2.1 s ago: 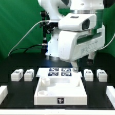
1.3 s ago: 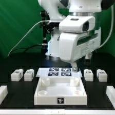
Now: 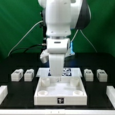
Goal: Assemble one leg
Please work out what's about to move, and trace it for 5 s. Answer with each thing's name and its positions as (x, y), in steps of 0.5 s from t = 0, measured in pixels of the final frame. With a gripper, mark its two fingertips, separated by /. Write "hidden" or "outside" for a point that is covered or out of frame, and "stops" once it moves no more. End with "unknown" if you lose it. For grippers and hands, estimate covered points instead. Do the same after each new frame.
white square tabletop: (61, 91) (61, 91) (57, 92) (60, 93) (71, 96) (82, 98) (86, 99) stops
gripper: (58, 82)/(59, 75) (57, 84)/(58, 79) (57, 82)/(58, 81) (57, 82)/(58, 81) (69, 85)/(69, 84) (80, 89)/(79, 88) (81, 89)/(81, 88) (81, 91)/(80, 86) (81, 93)/(79, 85) (81, 93)/(80, 84) (86, 80)/(95, 74)

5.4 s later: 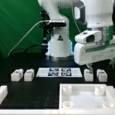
white table leg with markers: (102, 75) (102, 75) (102, 75) (102, 75) (102, 75) (104, 75) (104, 75) (103, 70) (103, 63) (103, 57) (103, 56)
gripper: (95, 73)/(110, 70) (94, 73)/(111, 70) (97, 76)/(113, 73) (97, 74)/(113, 73) (98, 75)/(113, 73) (101, 74)/(110, 74) (102, 74)/(109, 74) (101, 70)/(108, 69) (99, 52)/(107, 51) (97, 53)/(106, 51) (97, 49)/(107, 48)

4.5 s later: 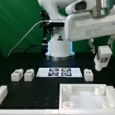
white table leg with markers: (103, 57) (103, 56) (102, 69) (110, 84) (110, 88) (109, 92) (109, 94) stops
gripper: (97, 53)/(106, 51) (97, 49)/(107, 48) (95, 65)/(106, 63) (103, 79)/(112, 77) (104, 83)/(114, 81) (102, 88)/(111, 86) (102, 88)/(112, 86) (96, 89)/outside (96, 89)/outside (100, 86)/outside (99, 88)/outside

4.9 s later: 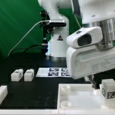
gripper: (99, 88)/outside (99, 89)/outside (104, 87)/outside (106, 87)/outside (112, 86)/outside (108, 85)/outside (102, 88)/outside (99, 92)/outside (104, 90)/outside (111, 88)/outside (113, 87)/outside

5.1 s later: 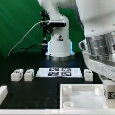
gripper: (110, 87)/outside (103, 91)/outside (98, 94)/outside (105, 92)/outside (106, 90)/(113, 94) (108, 89)/(114, 95) (100, 88)/outside (100, 90)/outside (106, 88)/outside (109, 88)/outside (109, 88)/outside

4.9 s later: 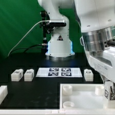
gripper: (109, 88)/(114, 92) (102, 88)/outside (98, 91)/outside (102, 92)/outside (103, 90)/(114, 92) (105, 88)/(110, 93) (104, 86)/(113, 95) (100, 88)/outside (97, 93)/outside (104, 92)/outside (108, 91)/(114, 95)

